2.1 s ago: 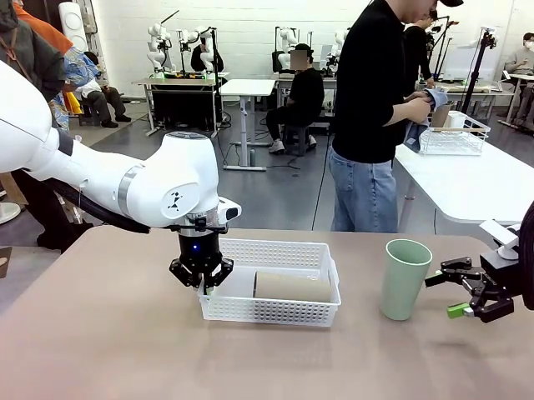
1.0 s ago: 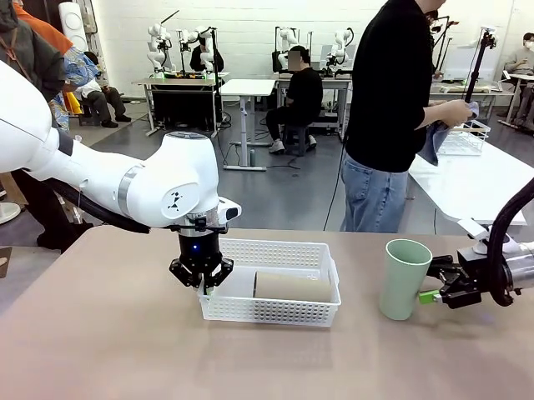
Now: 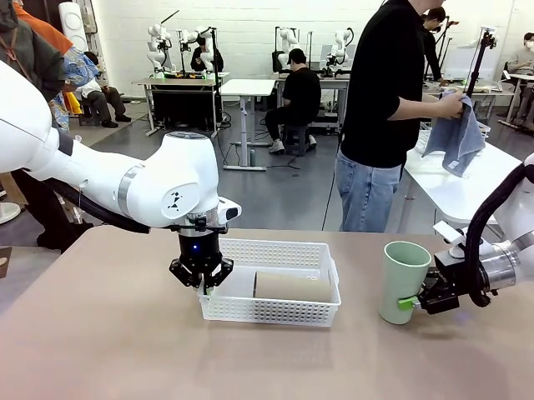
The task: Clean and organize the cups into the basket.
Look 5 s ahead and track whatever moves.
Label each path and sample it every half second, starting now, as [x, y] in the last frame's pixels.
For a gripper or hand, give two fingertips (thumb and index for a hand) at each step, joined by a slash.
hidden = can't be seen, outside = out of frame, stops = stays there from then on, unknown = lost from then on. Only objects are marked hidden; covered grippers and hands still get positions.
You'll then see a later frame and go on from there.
green cup: [404, 283] [406, 278] [424, 245] [436, 223] [437, 221] [406, 211] [347, 216] [311, 237] [295, 237] [288, 235] [288, 239]
brown cup: [432, 107] [439, 99] [440, 96] [439, 96] [439, 97] [439, 98] hidden hidden hidden hidden hidden
blue cloth: [456, 134] [451, 126] [451, 111] [449, 101] [451, 99] [451, 101] hidden [446, 117] [442, 117] [435, 117] hidden
hand on the left: [463, 95]/[463, 105] [453, 86]/[458, 96] [446, 83]/[454, 92] [447, 83]/[456, 92] [451, 84]/[461, 94] [451, 85]/[460, 95] outside outside outside outside outside
hand on the right: outside outside [429, 87]/[439, 81] [432, 85]/[446, 78] [434, 85]/[451, 78] [434, 87]/[448, 82] outside outside outside outside outside
robot's right gripper: [387, 292]/[389, 297] [388, 284]/[399, 304] [407, 248]/[417, 270] [420, 228]/[428, 248] [418, 228]/[427, 248] [394, 212]/[398, 237] [353, 225]/[358, 249] [317, 238]/[325, 257] [305, 244]/[310, 260] [293, 235]/[295, 253] [295, 238]/[297, 256]

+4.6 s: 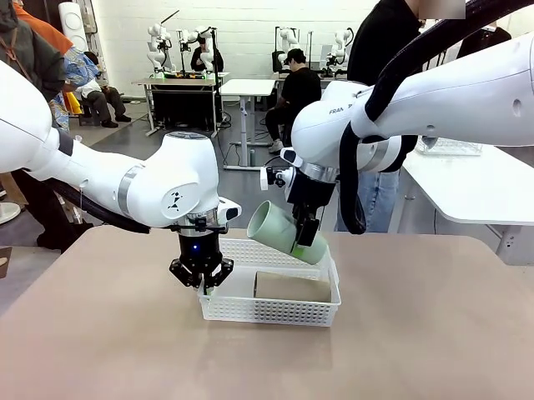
green cup: [286, 234] [288, 240] [291, 246] [290, 252] [282, 263] [277, 269] stops
blue cloth: [434, 117] hidden hidden [451, 100] [451, 102] [447, 110] [441, 119] [434, 129] [436, 133] [441, 135] [445, 137]
hand on the left: outside outside outside outside outside outside outside [432, 88]/[439, 97] [440, 92]/[446, 101] [450, 96]/[456, 105] [459, 101]/[465, 109]
robot's right gripper: [293, 236]/[295, 254] [296, 239]/[297, 256] [299, 250]/[299, 265] [297, 257]/[298, 271] [295, 260]/[296, 274] [298, 254]/[299, 268] [361, 212]/[369, 230] [460, 240]/[478, 257] [493, 230]/[509, 251] stops

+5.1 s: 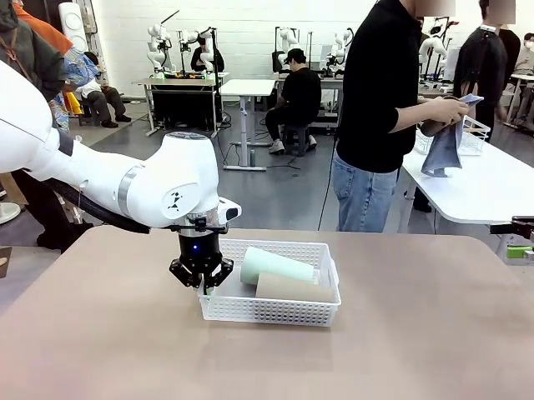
brown cup: [439, 118] [433, 198] [427, 264] [421, 273] [421, 273] [421, 273] [421, 273] [421, 273] [420, 274] stops
blue cloth: [446, 138] [446, 139] [445, 140] [440, 139] [430, 129] [420, 122] [419, 122] [428, 133] [435, 135] [442, 137] [452, 143]
hand on the left: [461, 102]/[467, 110] [451, 169]/[451, 183] [441, 225]/[436, 244] [441, 212]/[436, 229] [454, 119]/[459, 129] [435, 88]/[440, 95] [434, 90]/[440, 96] [451, 96]/[456, 102] [465, 101]/[470, 108] [479, 107]/[484, 114] [485, 118]/[489, 126]
hand on the right: [437, 100]/[448, 98] [446, 102]/[456, 105] [453, 103]/[461, 111] [447, 100]/[455, 108] [437, 92]/[445, 96] [423, 88]/[432, 87] [423, 88]/[433, 88] [441, 92]/[450, 93] [445, 94]/[455, 93] [449, 97]/[460, 93] [448, 103]/[458, 101]
robot's right gripper: [492, 231]/[507, 252] [492, 231]/[507, 252] [492, 231]/[507, 252] [492, 231]/[507, 252] [479, 240]/[494, 260] [451, 256]/[462, 275] [444, 262]/[456, 282] [438, 267]/[455, 289] [425, 269]/[443, 291] [412, 273]/[431, 295] [397, 279]/[418, 302]

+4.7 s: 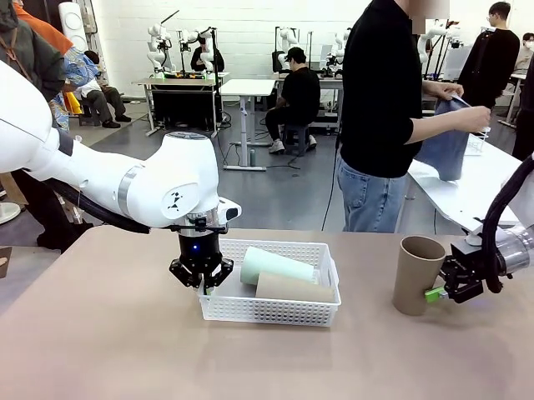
brown cup: [417, 275] [416, 277] [415, 280] [427, 249] [443, 211] [441, 217] [418, 208] [325, 202] [304, 234] [300, 252] [299, 256]
blue cloth: [445, 138] [457, 146] [469, 154] [470, 163] [467, 171] [469, 177] [471, 179] [472, 179] [473, 183] stops
hand on the left: [485, 109]/[490, 117] [485, 123]/[488, 133] [485, 137]/[486, 149] [486, 154]/[491, 164] [488, 173]/[497, 179] [489, 173]/[496, 182] outside [485, 154]/[484, 168] [490, 174]/[496, 183] [436, 180]/[437, 189] [383, 215]/[393, 218]
hand on the right: [451, 97]/[462, 93] [447, 107]/[455, 107] [443, 116]/[449, 121] outside outside outside outside [464, 147]/[474, 147] outside [422, 157]/[428, 159] outside
robot's right gripper: [406, 274]/[425, 297] [393, 287]/[409, 303] [394, 290]/[408, 304] [404, 259]/[421, 277] [416, 222]/[434, 240] [415, 228]/[433, 247] [394, 219]/[410, 239] [323, 220]/[334, 235] [309, 250]/[316, 263] [309, 263]/[316, 276] [307, 266]/[315, 278]

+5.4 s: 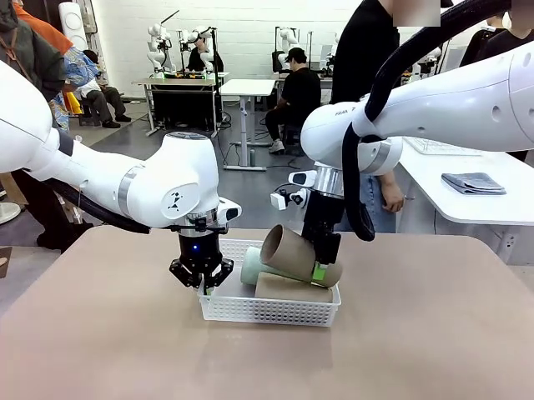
hand on the left: [385, 208]/[394, 210] [379, 210]/[388, 213] [381, 216]/[390, 219] [385, 224]/[395, 227] [388, 227]/[397, 231] [391, 223]/[401, 226] [392, 222]/[402, 225] stops
robot's right gripper: [306, 264]/[317, 278] [302, 265]/[314, 279] [303, 251]/[317, 265] [361, 187]/[387, 206] [462, 197]/[502, 222] [442, 214]/[471, 240] [446, 217]/[477, 242] [446, 217]/[477, 242] [457, 220]/[485, 242] [526, 259]/outside [532, 259]/outside

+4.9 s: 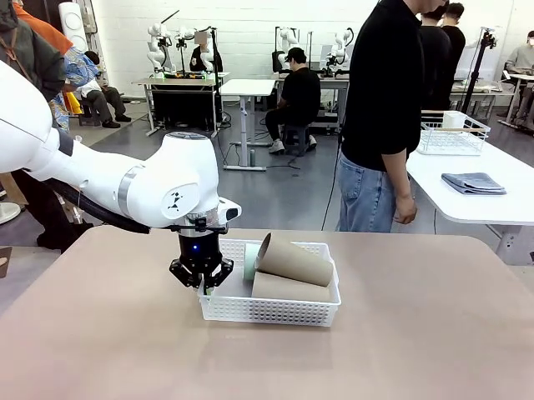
green cup: [279, 265] [279, 265] [279, 265] [279, 265] [275, 266] [230, 264] [167, 256] [143, 249] [141, 252] [140, 253] [139, 256]
brown cup: [290, 292] [290, 292] [290, 292] [290, 292] [285, 293] [236, 293] [169, 284] [140, 273] [135, 277] [135, 277] [129, 282]
brown cup: [293, 262] [293, 262] [293, 262] [293, 262] [288, 262] [243, 262] [179, 253] [152, 243] [149, 248] [148, 248] [143, 252]
white plastic basket: [270, 283] [270, 283] [270, 283] [270, 283] [265, 284] [217, 282] [149, 273] [121, 265] [120, 267] [120, 269] [116, 272]
robot's left gripper: [207, 299]/[205, 299] [207, 299]/[205, 299] [207, 299]/[205, 299] [207, 299]/[205, 299] [207, 299]/[205, 299] [152, 300]/[150, 300] [83, 287]/[81, 287] [59, 280]/[57, 280] [59, 279]/[57, 279] [58, 280]/[57, 280] [56, 284]/[54, 284]
robot's right gripper: [532, 259]/outside outside outside outside outside stops

